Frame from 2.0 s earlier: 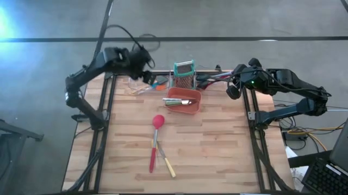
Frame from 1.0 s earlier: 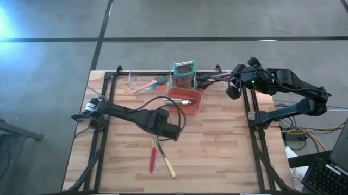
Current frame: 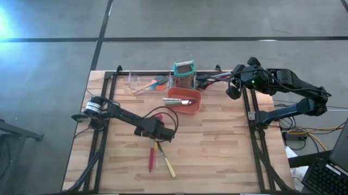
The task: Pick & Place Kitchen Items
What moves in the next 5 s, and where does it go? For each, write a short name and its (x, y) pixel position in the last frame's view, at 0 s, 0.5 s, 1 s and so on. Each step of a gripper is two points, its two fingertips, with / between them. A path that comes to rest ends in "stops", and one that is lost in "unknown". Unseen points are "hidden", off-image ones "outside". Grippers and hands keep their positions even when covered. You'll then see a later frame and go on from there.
red serving spoon: (154, 141) (155, 138) (156, 135) (168, 113) (178, 94) (181, 85) (183, 79) (181, 79) (181, 79) (181, 79) (192, 69)
robot's left gripper: (150, 133)/(158, 134) (155, 133)/(158, 133) (155, 129)/(157, 129) (171, 104)/(173, 105) (184, 85)/(185, 86) (188, 69)/(189, 71) (188, 72)/(187, 74) (187, 74)/(187, 76) stops
robot's right gripper: (229, 75)/(230, 73) (229, 75)/(230, 73) (229, 75)/(231, 73) (228, 77)/(230, 75) (216, 91)/(217, 89) (204, 92)/(204, 90) (189, 96)/(189, 91) (180, 96)/(181, 89) (179, 91)/(179, 84) (175, 89)/(176, 87) (187, 81)/(187, 80)

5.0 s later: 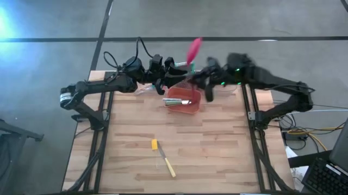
red serving spoon: (192, 69) (227, 67) (226, 67) (225, 68) (224, 71) (223, 74) (223, 77) (222, 79) stops
robot's left gripper: (187, 72)/(186, 77) (186, 65)/(184, 72) (186, 67)/(186, 72) (186, 66)/(185, 70) (185, 66)/(185, 70) (185, 66)/(185, 71) (185, 66)/(185, 70) (185, 66)/(185, 70) (186, 77)/(186, 83) (174, 106)/(173, 115) (172, 138)/(166, 147)
robot's right gripper: (187, 81)/(187, 80) (226, 71)/(227, 69) (232, 71)/(233, 69) (229, 70)/(229, 68) (228, 74)/(227, 72) (230, 76)/(230, 74) (227, 80)/(227, 77) (225, 80)/(226, 73) (226, 72)/(230, 66) (230, 79)/(233, 74) (220, 98)/(222, 94)

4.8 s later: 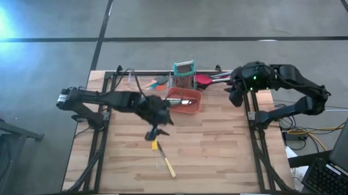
knife with cream handle: (166, 160) (166, 160) (166, 160) (166, 160) (166, 160) (167, 159) (182, 133) (196, 103) (192, 86) (190, 88) (190, 91)
robot's left gripper: (173, 124)/(170, 134) (172, 154)/(164, 161) (173, 162)/(164, 167) (173, 163)/(165, 168) (172, 163)/(166, 166) (171, 164)/(169, 165) (185, 144)/(184, 146) (202, 99)/(202, 101) (193, 82)/(193, 84) (190, 82)/(191, 84) (191, 87)/(191, 89)
robot's right gripper: (225, 89)/(227, 85) (215, 101)/(216, 97) (211, 100)/(212, 97) (210, 99)/(212, 97) (211, 99)/(212, 97) (211, 98)/(212, 96) (217, 95)/(218, 93) (225, 91)/(226, 89) (228, 90)/(228, 88) stops

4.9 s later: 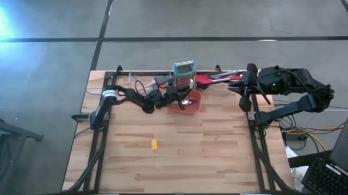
knife with cream handle: (190, 91) (189, 93) (188, 95) (185, 98) (181, 105) (180, 107) stops
robot's left gripper: (191, 86)/(191, 88) (190, 89)/(191, 90) (188, 91)/(189, 93) (186, 93)/(187, 96) (180, 98)/(181, 101) (165, 100)/(166, 103) (156, 108)/(157, 109) (162, 133)/(163, 134) (150, 135)/(157, 139) (155, 138)/(161, 145) (152, 142)/(157, 148)

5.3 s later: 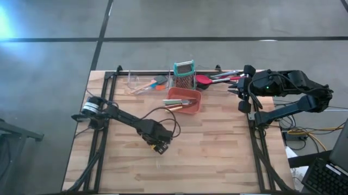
yellow spatula with clear handle: (156, 152) (156, 152) (157, 151) (156, 137) (155, 129) hidden (142, 77) (148, 77) (148, 78) (147, 80) (147, 81)
robot's left gripper: (151, 142)/(157, 148) (151, 143)/(158, 148) (154, 144)/(155, 144) (156, 141)/(156, 141) (150, 109)/(150, 109) (145, 79)/(145, 80) (145, 72)/(146, 72) (153, 74)/(153, 74) (153, 78)/(154, 78) (151, 72)/(153, 78) (173, 65)/(174, 69)
robot's right gripper: (228, 91)/(228, 89) (228, 91)/(228, 89) (228, 91)/(228, 89) (228, 91)/(228, 89) (227, 90)/(227, 88) (228, 86)/(229, 84) (230, 79)/(231, 77) (229, 78)/(231, 77) (229, 78)/(231, 77) (230, 78)/(231, 77) (225, 77)/(225, 77)

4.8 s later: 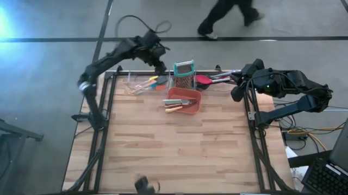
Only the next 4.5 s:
robot's left gripper: (160, 64)/(164, 69) (166, 85)/(166, 85) (132, 92)/(132, 92) (134, 102)/(134, 103) (130, 108)/(130, 108) (137, 112)/(137, 113) (138, 114)/(138, 114) stops
robot's right gripper: (230, 76)/(231, 75) (216, 97)/(216, 97) (236, 102)/(236, 102) (232, 102)/(232, 102) (227, 110)/(227, 110) (222, 116)/(222, 116) stops

